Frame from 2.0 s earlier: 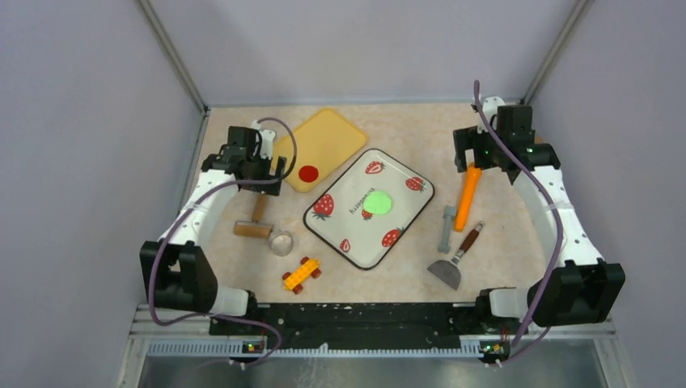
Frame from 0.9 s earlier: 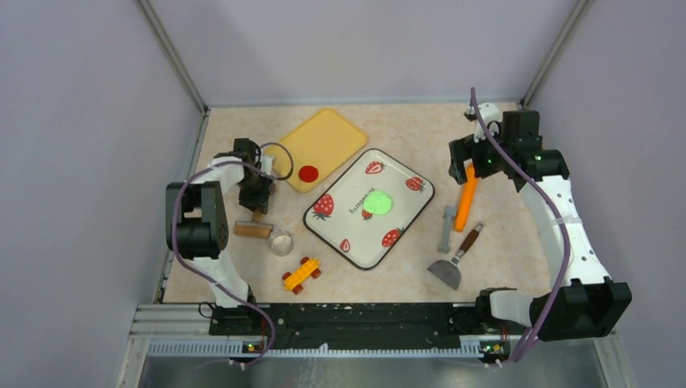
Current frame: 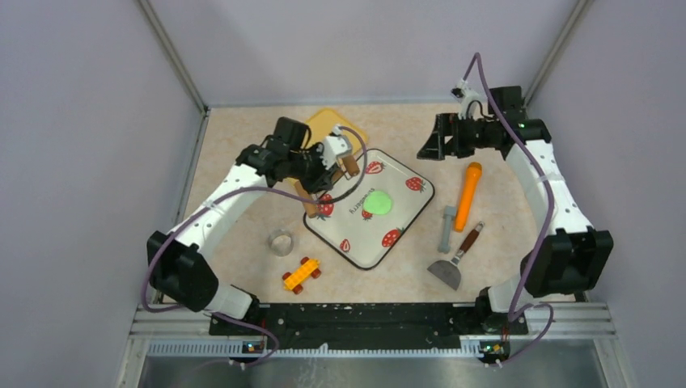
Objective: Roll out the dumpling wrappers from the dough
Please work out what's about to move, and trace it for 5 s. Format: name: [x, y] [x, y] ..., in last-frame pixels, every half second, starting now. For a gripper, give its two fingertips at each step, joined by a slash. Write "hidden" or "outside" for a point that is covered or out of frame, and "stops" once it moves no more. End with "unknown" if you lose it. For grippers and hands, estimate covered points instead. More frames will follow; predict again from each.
wooden dough roller: [322, 188] [358, 195] [376, 198] [394, 198] [399, 197] [396, 195] [388, 196] [381, 197] [382, 191] [385, 189] [393, 189]
robot's left gripper: [328, 181]/[331, 186] [370, 191]/[371, 197] [385, 190]/[387, 196] [400, 194]/[402, 200] [405, 191]/[407, 196] [401, 185]/[403, 190] [394, 187]/[397, 191] [384, 190]/[387, 195] [383, 184]/[386, 189] [388, 183]/[391, 187] [399, 182]/[402, 186]
robot's right gripper: [417, 156]/[438, 152] [391, 173]/[406, 176] [388, 186]/[395, 187] [405, 190]/[411, 191] [409, 187]/[415, 188] [405, 181]/[411, 182] [398, 183]/[403, 183] [388, 186]/[394, 187] [385, 180]/[390, 180] [390, 177]/[396, 177] [400, 175]/[406, 176]

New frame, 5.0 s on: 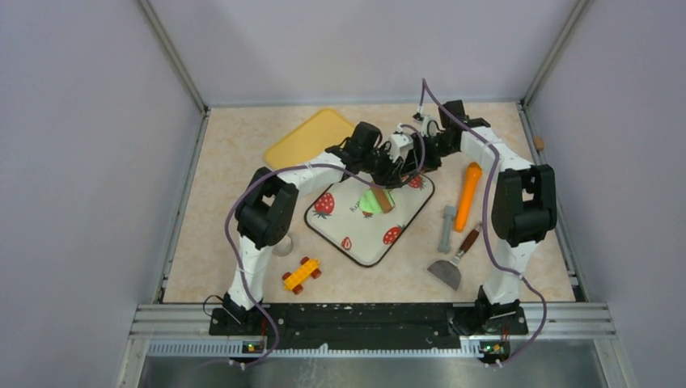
strawberry-print tray: [370, 207] [375, 206] [375, 206] [375, 206] [376, 204] [377, 201] [377, 201] [378, 202] [380, 204] stops
green dough: [374, 201] [381, 200] [382, 199] [382, 200] [382, 199] [384, 197] [384, 198] [384, 197] [386, 199] stops
robot's left gripper: [400, 182]/[403, 186] [401, 171]/[410, 186] [321, 173]/[340, 185] [323, 190]/[336, 194] [331, 196]/[335, 197] [335, 198]/[335, 198] [335, 199]/[335, 199] [335, 199]/[335, 199] [335, 199]/[335, 199] [339, 203]/[339, 203] [340, 206]/[340, 206]
robot's right gripper: [401, 175]/[407, 175] [402, 171]/[408, 171] [405, 163]/[409, 160] [383, 194]/[381, 184] [386, 194]/[383, 185] [388, 201]/[384, 193] [381, 193]/[378, 185] [388, 209]/[384, 200] [392, 222]/[388, 214] [407, 160]/[414, 158] [399, 171]/[405, 174]

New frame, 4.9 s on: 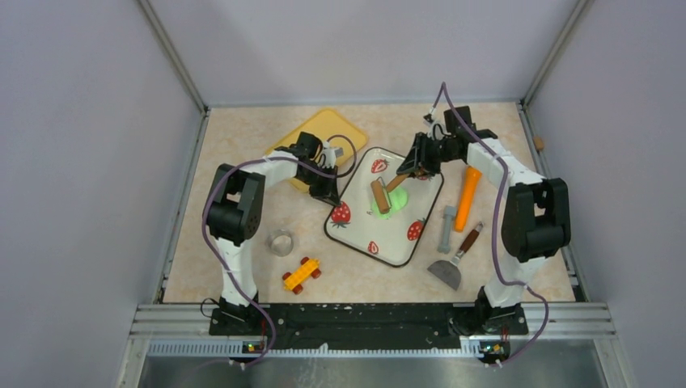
wooden dough roller: [392, 188] [398, 184] [392, 187] [386, 188] [383, 188] [393, 186] [400, 183] [404, 179] [416, 169] [407, 162] [406, 177]
robot's left gripper: [340, 206]/[340, 206] [340, 208]/[340, 208] [340, 207]/[340, 207] [340, 208]/[340, 208] [340, 208]/[340, 208] [340, 208]/[340, 208] [340, 208]/[340, 208] [341, 207]/[341, 207] [341, 207]/[341, 207] [339, 208]/[339, 208] [334, 191]/[334, 191]
robot's right gripper: [399, 172]/[405, 175] [405, 175]/[411, 178] [398, 176]/[405, 178] [389, 177]/[395, 178] [388, 175]/[394, 176] [400, 168]/[406, 163] [398, 184]/[403, 177] [399, 175]/[404, 167] [409, 167]/[413, 160] [409, 150]/[415, 145] [407, 169]/[411, 162]

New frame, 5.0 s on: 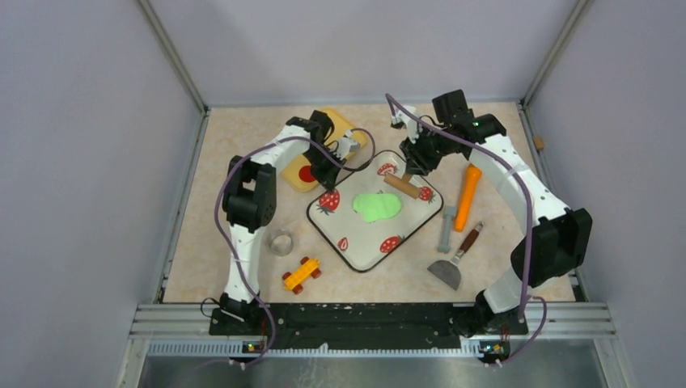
wooden dough roller: [406, 178] [388, 191] [387, 193] [385, 196] [387, 188] [388, 187] [389, 190] [391, 195] [392, 201] [394, 206] [395, 211]
robot's right gripper: [407, 171]/[411, 163] [389, 191]/[388, 181] [384, 199]/[381, 190] [384, 207]/[382, 198] [384, 198]/[383, 189] [389, 189]/[389, 180] [390, 196]/[389, 186] [393, 208]/[390, 199] [395, 214]/[393, 205] [396, 217]/[393, 208] [398, 227]/[396, 219]

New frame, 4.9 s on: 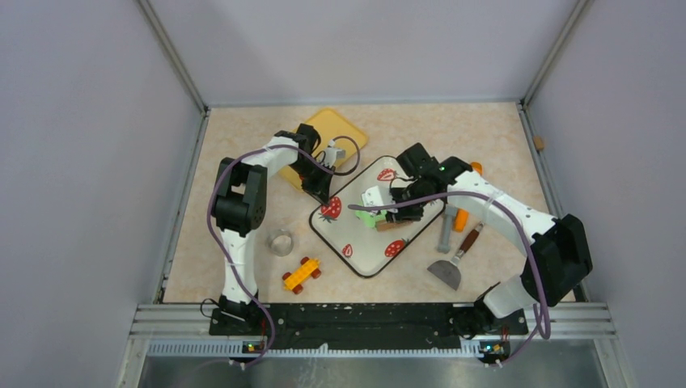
wooden dough roller: [394, 211] [399, 210] [394, 197] [383, 189] [377, 197] [381, 199] [394, 195] [406, 192] [416, 191] [426, 189] [439, 183]
green dough: [379, 212] [383, 211] [384, 210] [384, 210] [385, 210] [385, 209] [385, 208] [386, 208] [388, 207] stops
robot's right gripper: [397, 222]/[394, 214] [400, 224]/[399, 216] [397, 183]/[403, 181] [390, 174]/[395, 176] [380, 185]/[385, 187] [389, 188]/[394, 189] [402, 182]/[408, 183] [420, 181]/[426, 182] [430, 181]/[437, 183] [438, 180]/[446, 182] [445, 179]/[453, 181]

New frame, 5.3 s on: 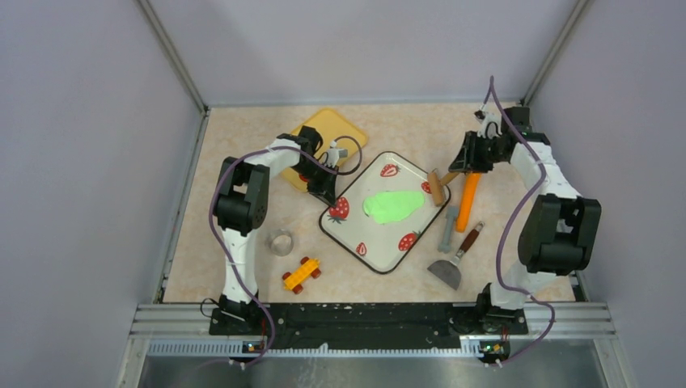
wooden dough roller: [446, 180] [434, 177] [423, 180] [412, 184] [407, 181] [398, 186] [390, 190] [392, 187] [407, 207] [406, 220] [392, 207]
robot's right gripper: [451, 169]/[458, 170] [409, 175]/[412, 167] [410, 191]/[409, 182] [409, 192]/[409, 183] [410, 181]/[410, 172] [392, 191]/[391, 182] [390, 193]/[388, 184] [389, 179]/[389, 170] [403, 211]/[402, 202] [410, 235]/[407, 226] [393, 192]/[398, 187]

